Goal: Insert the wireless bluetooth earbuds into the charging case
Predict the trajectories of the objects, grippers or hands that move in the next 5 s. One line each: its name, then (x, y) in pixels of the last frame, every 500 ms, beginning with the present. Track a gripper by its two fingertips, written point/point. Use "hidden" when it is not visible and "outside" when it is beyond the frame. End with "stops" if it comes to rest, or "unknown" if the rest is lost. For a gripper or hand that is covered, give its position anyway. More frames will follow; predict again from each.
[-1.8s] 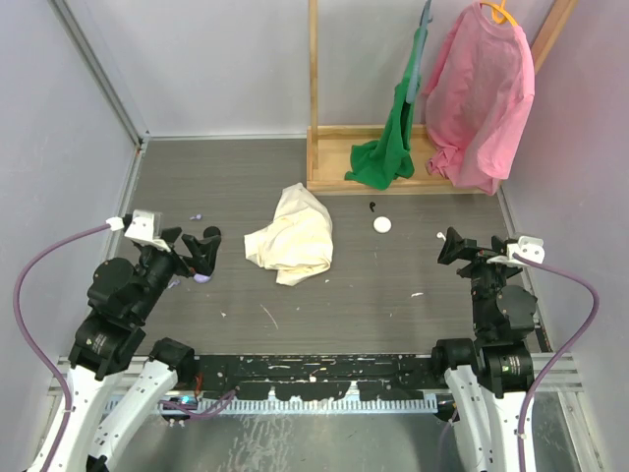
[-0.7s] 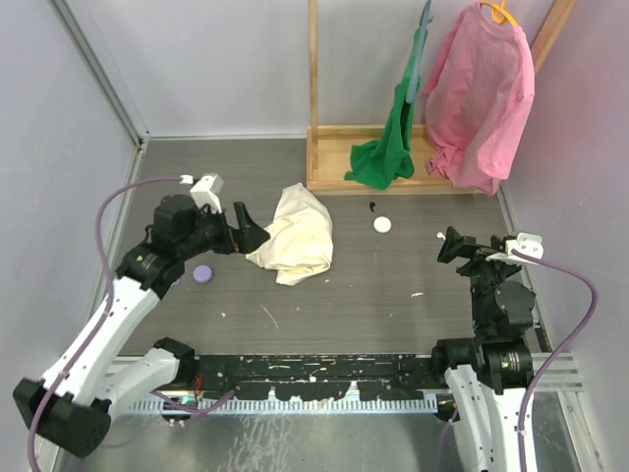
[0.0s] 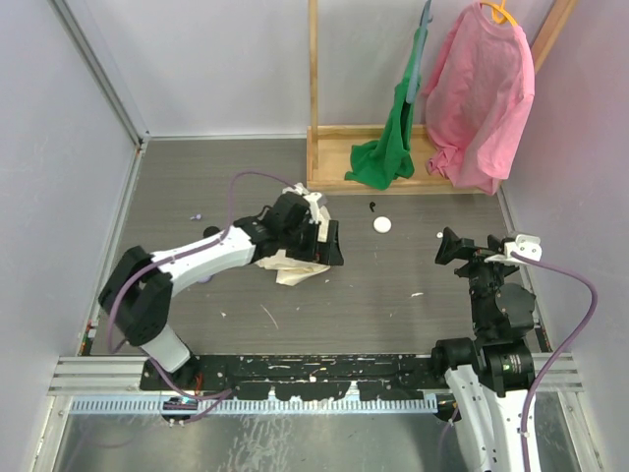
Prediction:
cream cloth: (293, 237) (292, 236) (275, 214) (261, 193) (253, 175) (249, 167) stops
robot's left gripper: (314, 257)/(342, 261) (314, 260)/(343, 268) (289, 240)/(319, 247) (271, 219)/(300, 223) (264, 195)/(293, 195) (262, 187)/(289, 189) (256, 182)/(285, 182) (229, 212)/(262, 209) (200, 254)/(235, 248) (186, 272)/(218, 258) (187, 278)/(216, 264)
robot's right gripper: (448, 228)/(488, 235) (446, 228)/(487, 234) (445, 229)/(485, 234) (445, 229)/(486, 235) (444, 229)/(485, 234) (444, 229)/(485, 234) (445, 230)/(485, 235) (442, 232)/(483, 235) (438, 235)/(479, 235) (432, 240)/(471, 236) (432, 240)/(472, 236)

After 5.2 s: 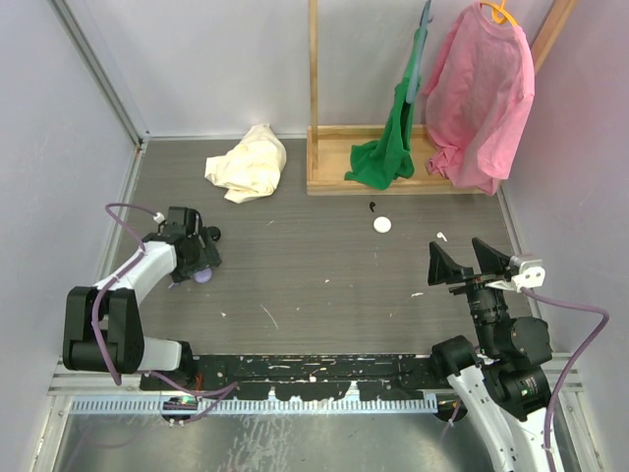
purple charging case: (202, 273) (202, 273) (205, 273) (225, 272) (244, 267) hidden hidden hidden hidden hidden hidden
robot's left gripper: (189, 277)/(215, 264) (193, 279)/(214, 268) (198, 277)/(213, 269) (216, 276)/(232, 271) (253, 263)/(269, 266) (286, 257)/(299, 268) (308, 253)/(317, 268) (321, 260)/(325, 279) (325, 264)/(328, 284) stops
robot's right gripper: (432, 240)/(472, 236) (433, 240)/(472, 236) (433, 240)/(472, 236) (420, 240)/(458, 234) (407, 240)/(443, 236) (377, 253)/(407, 244) (353, 255)/(375, 247) (339, 260)/(354, 252) (326, 267)/(336, 261) (324, 275)/(333, 269) (323, 280)/(329, 276)

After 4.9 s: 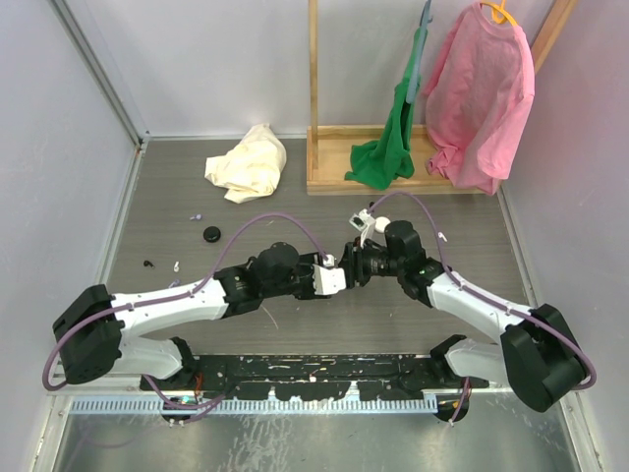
robot's left gripper: (326, 265)/(328, 284) (325, 264)/(328, 284) (324, 260)/(328, 285) (309, 247)/(321, 281) (292, 248)/(309, 276) (297, 246)/(310, 264) (306, 250)/(315, 265) (308, 251)/(315, 264) (305, 249)/(314, 261) (311, 258)/(315, 272) (313, 263)/(314, 270)
robot's right gripper: (324, 281)/(330, 276) (322, 280)/(327, 276) (321, 280)/(325, 277) (322, 274)/(325, 270) (319, 262)/(322, 255) (317, 263)/(318, 255) (316, 269)/(316, 260) (315, 272)/(315, 262) (314, 273)/(314, 263) stops

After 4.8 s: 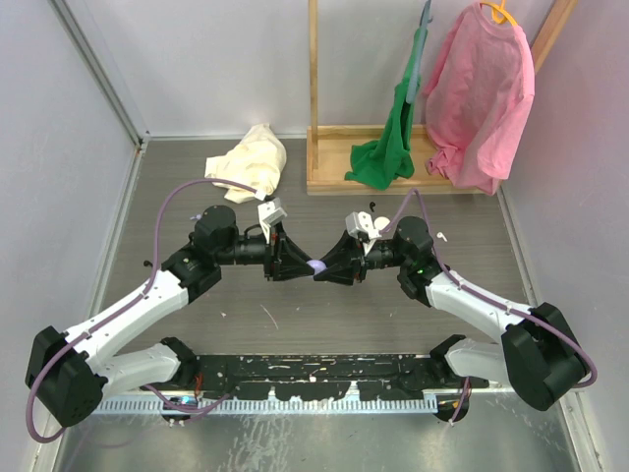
robot's left gripper: (313, 263)/(315, 270) (312, 262)/(313, 268) (309, 258)/(311, 264) (308, 255)/(310, 261) (308, 254)/(310, 260) (308, 255)/(310, 261) (306, 251)/(311, 264) (304, 247)/(310, 261) (299, 241)/(310, 260) (266, 236)/(292, 250) (216, 249)/(251, 245)

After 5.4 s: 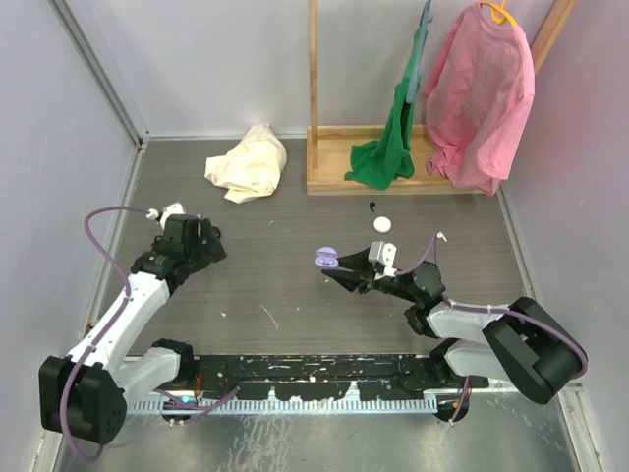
purple earbud: hidden (174, 284) (174, 284) (173, 285) (178, 284) (187, 282) (204, 282) (227, 284) (239, 285) (243, 286) (244, 286)
robot's left gripper: (187, 265)/(218, 250) (169, 281)/(190, 264) (166, 284)/(184, 267) (166, 287)/(186, 268) (175, 282)/(187, 271) (185, 281)/(190, 276) (204, 280)/(207, 276) (232, 283)/(235, 280) (237, 285)/(248, 277) (244, 288)/(255, 282) (233, 280)/(246, 274)

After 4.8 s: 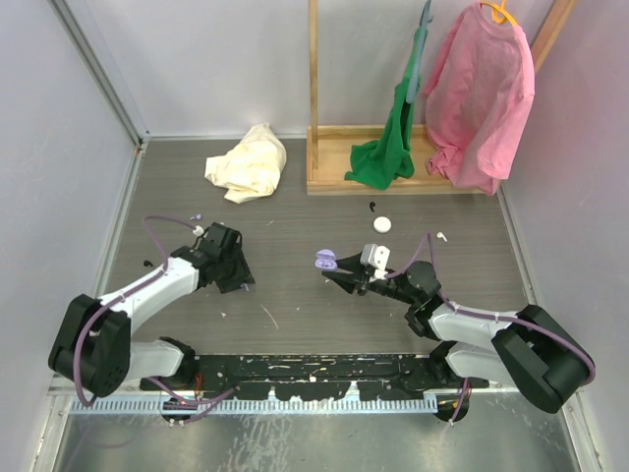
purple earbud: (245, 286) (244, 285) (244, 285) (244, 285) (246, 285) (253, 279) (264, 272) (274, 275) (273, 281) stops
robot's left gripper: (239, 286)/(252, 280) (235, 279)/(245, 275) (236, 281)/(247, 277) (236, 284)/(246, 281) (239, 282)/(246, 280) (246, 278)/(251, 276) (261, 260)/(265, 259) (270, 269)/(275, 269) (266, 276)/(276, 278) stops

